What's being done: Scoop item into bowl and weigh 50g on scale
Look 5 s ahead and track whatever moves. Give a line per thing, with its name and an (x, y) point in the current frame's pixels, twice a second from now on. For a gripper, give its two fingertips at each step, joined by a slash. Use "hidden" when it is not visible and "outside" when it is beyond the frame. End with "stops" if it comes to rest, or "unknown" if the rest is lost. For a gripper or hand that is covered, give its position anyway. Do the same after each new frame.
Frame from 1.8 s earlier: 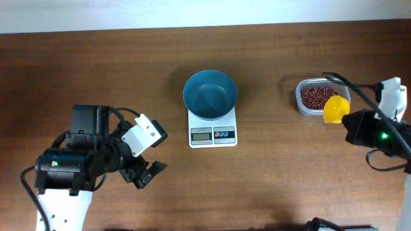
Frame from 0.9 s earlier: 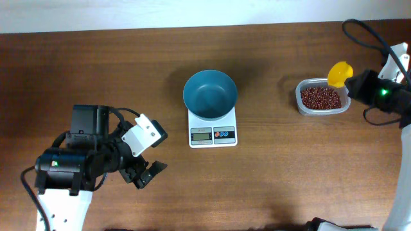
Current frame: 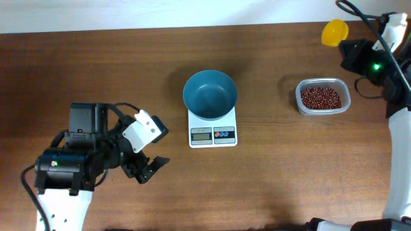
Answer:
yellow measuring scoop: (336, 35) (334, 38) (340, 52) (346, 66) (359, 65) (365, 58) (367, 55) stops
robot's left gripper: (148, 130)/(168, 160) (195, 114)/(212, 143) (231, 149)/(238, 166) (216, 147)/(216, 147) (218, 140)/(218, 140) (220, 138)/(220, 138) (220, 133)/(220, 133) (220, 133)/(220, 133) (219, 132)/(219, 132) (218, 133)/(218, 133) (217, 137)/(217, 137)
robot's right gripper: (342, 44)/(342, 44) (340, 47)/(340, 47) (336, 50)/(336, 50) (346, 76)/(346, 76) (362, 75)/(362, 75) (366, 67)/(367, 67) stops

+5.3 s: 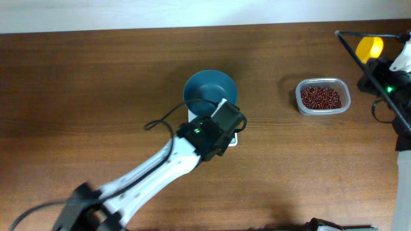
yellow measuring scoop: (370, 51) (368, 41) (366, 26) (352, 15) (332, 27) (322, 46) (319, 62) (319, 65) (319, 66) (329, 79) (336, 88)
robot's left gripper: (214, 131)/(214, 131) (185, 125)/(217, 142) (176, 130)/(203, 153) (165, 131)/(186, 159) (171, 133)/(187, 165) (162, 129)/(179, 160) (150, 124)/(168, 155) (154, 125)/(170, 157) (151, 125)/(168, 156) stops
robot's right gripper: (370, 61)/(370, 61) (368, 52)/(369, 52) (371, 38)/(372, 38) (349, 25)/(349, 25) (336, 36)/(336, 36) (326, 57)/(326, 57) (324, 72)/(325, 72) (324, 73)/(325, 73) (324, 73)/(325, 73) (333, 90)/(333, 90) (338, 90)/(338, 90)

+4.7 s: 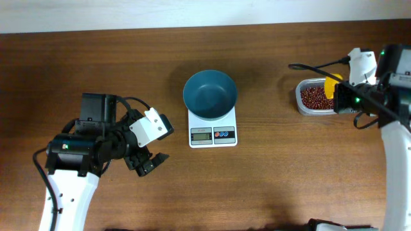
yellow measuring scoop: (335, 87) (336, 89) hidden hidden (336, 98) (333, 99) (329, 99) (326, 99) (324, 99) (322, 99) (320, 98)
robot's right gripper: (337, 92)/(338, 92) (339, 92)/(339, 92) (339, 92)/(340, 92) (340, 93)/(340, 93) (339, 95)/(339, 95) (332, 97)/(332, 97) (325, 97)/(325, 97) (326, 101)/(326, 101) (320, 101)/(321, 101) (326, 101)/(327, 101) (321, 101)/(321, 101)

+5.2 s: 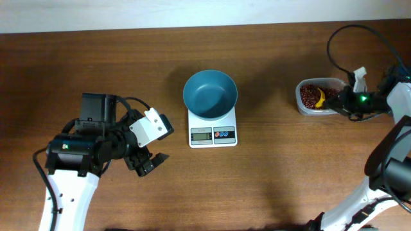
yellow measuring scoop: (320, 98) (320, 98) (323, 99) (326, 98) (332, 98) (333, 95) (334, 92) (329, 89) (310, 85) (280, 80) (250, 80)
robot's right gripper: (324, 103)/(324, 103) (325, 103)/(325, 103) (333, 104)/(333, 104) (333, 102)/(333, 102) (342, 102)/(342, 102) (340, 101)/(340, 101) (346, 101)/(346, 101) (344, 100)/(344, 100) (321, 93)/(321, 93) (293, 85)/(293, 85) (262, 86)/(262, 86)

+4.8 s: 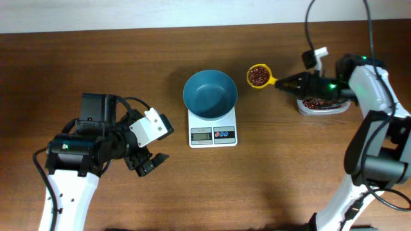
yellow measuring scoop: (261, 77) (235, 81) (223, 77) (221, 79) (224, 80) (219, 84) (218, 86) (222, 83) (222, 84) (220, 87) (220, 86)
robot's right gripper: (275, 84)/(275, 84) (248, 89)/(248, 89) (237, 81)/(237, 81) (236, 82)/(236, 82) (238, 83)/(238, 83) (231, 86)/(231, 86) (231, 88)/(231, 88) (234, 88)/(234, 88) (236, 85)/(237, 85) (231, 90)/(231, 90) (230, 93)/(230, 93)

